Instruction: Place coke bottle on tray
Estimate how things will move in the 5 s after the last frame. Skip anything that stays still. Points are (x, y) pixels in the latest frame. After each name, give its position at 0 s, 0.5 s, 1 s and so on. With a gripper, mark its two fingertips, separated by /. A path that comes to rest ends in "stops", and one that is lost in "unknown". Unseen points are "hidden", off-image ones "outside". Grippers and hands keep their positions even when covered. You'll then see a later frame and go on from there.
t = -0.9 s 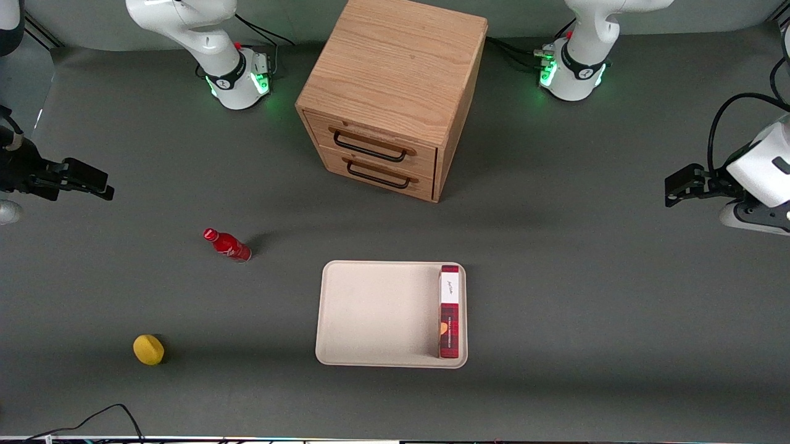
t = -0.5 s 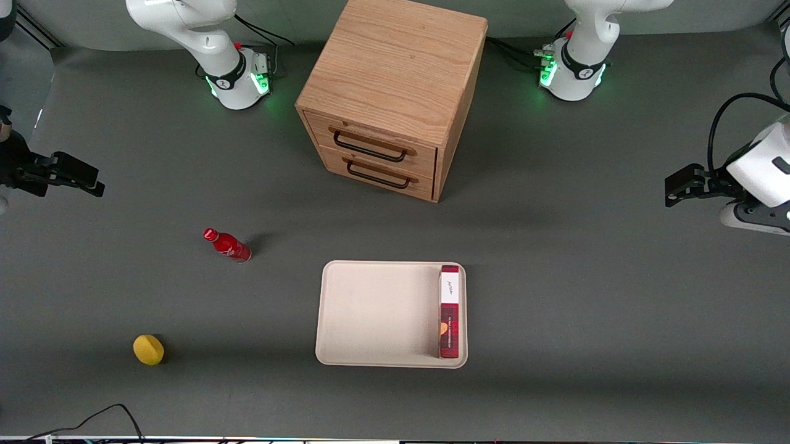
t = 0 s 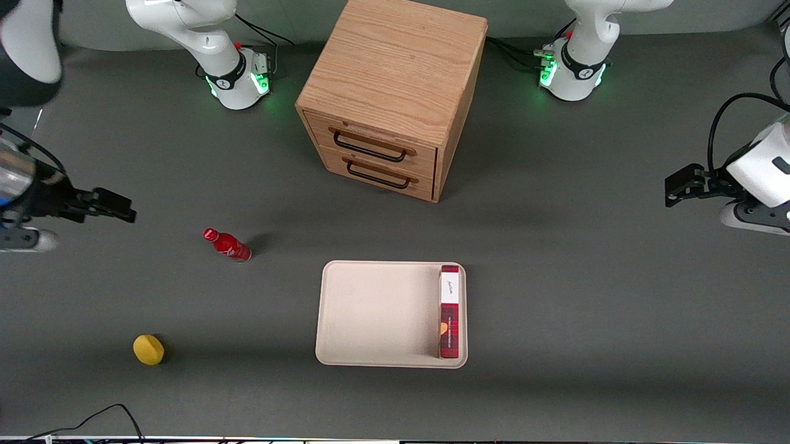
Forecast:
red coke bottle: (228, 245) (228, 245) (228, 245) (228, 245) (228, 245) (212, 236) (160, 213) (201, 229) (285, 261) (304, 296) (318, 316)
gripper: (84, 218)/(131, 218) (157, 239)/(197, 237) (191, 236)/(227, 233) (196, 236)/(229, 233) (206, 237)/(218, 236) (187, 227)/(200, 226) (111, 192)/(126, 191) (156, 210)/(170, 210) (262, 253)/(276, 251) (281, 284)/(295, 282) (296, 304)/(309, 302)

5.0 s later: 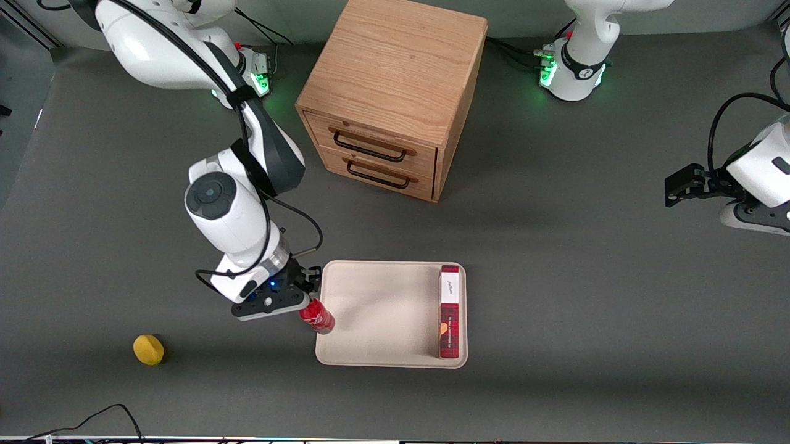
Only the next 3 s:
red coke bottle: (317, 316) (326, 325) (334, 333) (342, 342) stops
gripper: (295, 304)/(309, 301) (310, 323)/(323, 320) (317, 324)/(331, 321) (291, 318)/(330, 316) (201, 262)/(244, 264) (93, 211)/(139, 211) (78, 208)/(124, 208)

